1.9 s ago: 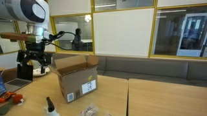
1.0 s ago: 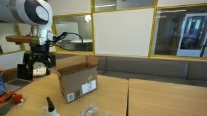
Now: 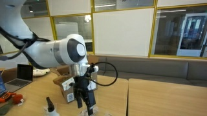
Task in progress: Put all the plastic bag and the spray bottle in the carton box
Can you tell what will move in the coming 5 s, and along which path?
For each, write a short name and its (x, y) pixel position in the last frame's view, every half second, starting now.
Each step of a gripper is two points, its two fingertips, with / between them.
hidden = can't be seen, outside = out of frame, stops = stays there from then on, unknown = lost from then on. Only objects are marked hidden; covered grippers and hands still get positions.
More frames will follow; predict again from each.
large clear plastic bag: (108, 115) (108, 115) (108, 115) (108, 115) (108, 115) (108, 115) (105, 114) (102, 103) (99, 79) (92, 63) (85, 61)
gripper: (90, 113)/(81, 107) outside outside outside outside outside outside (109, 107)/(109, 106) (102, 73)/(102, 72) (89, 59)/(89, 59) (84, 59)/(84, 58)

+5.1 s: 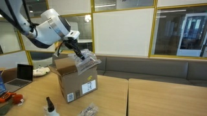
large clear plastic bag: (85, 61) (80, 61) (76, 62) (72, 64) (69, 66) (69, 71) (71, 72) (71, 72) (71, 72) hidden hidden
gripper: (84, 59)/(83, 58) (81, 59)/(81, 58) (76, 58)/(76, 58) (74, 65)/(72, 63) (77, 69)/(73, 64) (85, 65)/(80, 61) (96, 56)/(89, 53) (92, 68)/(85, 64) (76, 88)/(70, 81) (73, 100)/(65, 93) (73, 111)/(65, 104)

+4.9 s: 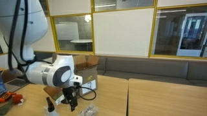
small printed plastic bag: (89, 111) (89, 111) (89, 112) (89, 112) (90, 110) (93, 98) (93, 75) (82, 58) (71, 55) (67, 59) (68, 65)
gripper: (73, 110)/(65, 103) outside/(70, 110) outside/(77, 112) outside/(80, 115) outside/(85, 115) (92, 104)/(91, 103) (94, 78)/(93, 78) (82, 60)/(81, 60) (69, 57)/(68, 57) (66, 65)/(65, 65) (68, 76)/(66, 74)

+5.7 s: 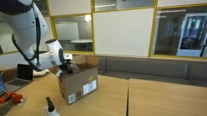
gripper: (71, 76)/(65, 72) (67, 68)/(59, 65) (52, 67)/(43, 64) (30, 74)/(20, 70) (28, 85)/(17, 84) (37, 99)/(24, 101) (43, 106)/(31, 108) (46, 113)/(34, 115) (53, 113)/(42, 115) outside outside

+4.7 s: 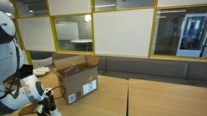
large clear plastic bag: (71, 73) (71, 73) (71, 73) (73, 72) (74, 72) (74, 72) (74, 72) (74, 72) (74, 72) (74, 73) (75, 76)
small clear plastic bag: (52, 112) (55, 110) (59, 100) (55, 85) (52, 73) (65, 66) (77, 62) (80, 62) (76, 63) (71, 70) (71, 76)
gripper: outside (54, 114)/(53, 114) (59, 104)/(58, 104) (56, 86)/(55, 86) (51, 75)/(50, 75) (64, 67)/(63, 68) (79, 64)/(78, 65) (82, 63)/(81, 63) (76, 64)/(76, 64) (71, 73)/(69, 72) (70, 82)/(66, 78)

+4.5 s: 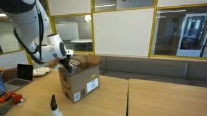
large clear plastic bag: (74, 73) (75, 76) (77, 77) (80, 80) (82, 83) (84, 85) stops
small clear plastic bag: (71, 70) (71, 76) (74, 77) (80, 80) (82, 81) stops
open cardboard box: (80, 79) (80, 80) (81, 81) (83, 84) (84, 87) (84, 88) stops
gripper: (71, 72)/(70, 71) (70, 82)/(66, 78) (72, 82)/(67, 78) (80, 89)/(74, 85) (88, 94)/(82, 91) (92, 84)/(84, 83) (86, 69)/(79, 69) (68, 63)/(62, 63) (48, 66)/(43, 65) (41, 76)/(32, 72) (46, 89)/(34, 86)

